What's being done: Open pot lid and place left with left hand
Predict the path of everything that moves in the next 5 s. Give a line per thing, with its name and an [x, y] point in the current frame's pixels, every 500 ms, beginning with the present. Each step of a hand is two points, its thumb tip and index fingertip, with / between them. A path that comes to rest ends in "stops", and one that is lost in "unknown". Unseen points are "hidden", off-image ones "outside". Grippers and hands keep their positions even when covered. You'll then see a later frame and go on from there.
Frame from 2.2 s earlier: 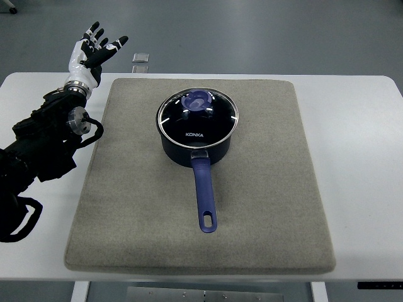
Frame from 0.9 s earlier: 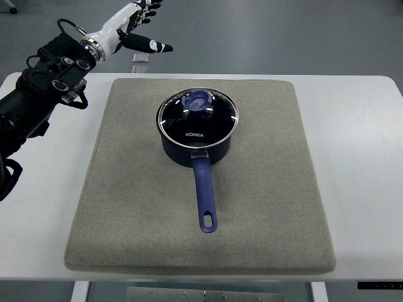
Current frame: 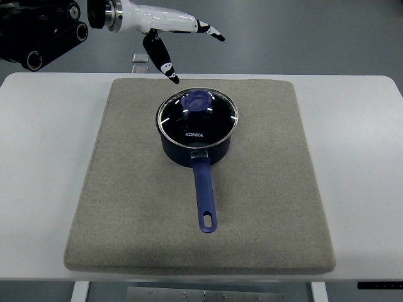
white and black robot hand: [178, 82]/[224, 40] [172, 103]/[226, 75] [165, 104]/[215, 84] [167, 107]/[219, 93] [167, 112]/[220, 100] [168, 113]/[221, 100] [169, 114]/[221, 101] [168, 117]/[220, 103] [168, 117]/[219, 102] [176, 113]/[227, 96] [177, 114]/[228, 97]

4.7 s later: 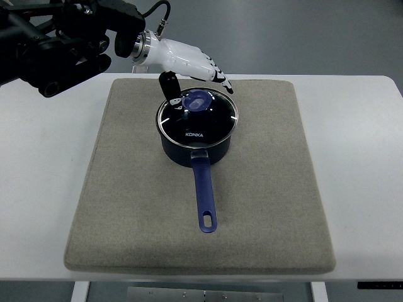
white and black robot hand: [179, 110]/[232, 93] [174, 116]/[225, 99] [176, 115]/[225, 99] [177, 114]/[225, 99] [180, 110]/[225, 99] [181, 109]/[223, 99] [181, 110]/[218, 100] [179, 108]/[216, 98] [175, 111]/[212, 102] stops

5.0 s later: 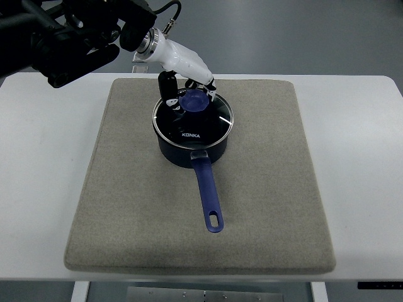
glass lid with blue knob: [193, 118] [192, 103] [178, 82] [138, 76] [123, 98] [110, 117] [113, 123] [116, 129] [123, 121] [126, 123] [129, 124]
white and black robot hand: [179, 111]/[212, 102] [179, 96]/[210, 85] [167, 78]/[191, 64] [127, 74]/[149, 60] [110, 95]/[133, 82] [98, 113]/[121, 102] [101, 119]/[124, 109] [106, 125]/[127, 114] [113, 118]/[134, 106] [116, 120]/[137, 107] [119, 122]/[140, 107]

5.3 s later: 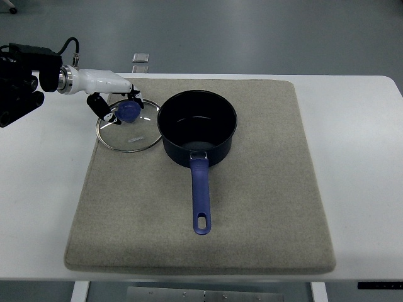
white and black robot hand: [120, 123]/[142, 108] [125, 86]/[147, 55] [118, 53]/[127, 24] [102, 23]/[90, 9] [93, 10]/[66, 0] [98, 24]/[68, 3] [102, 25]/[68, 5] [97, 11]/[63, 0] [89, 6]/[54, 0] [86, 13]/[53, 5] [94, 24]/[67, 13]

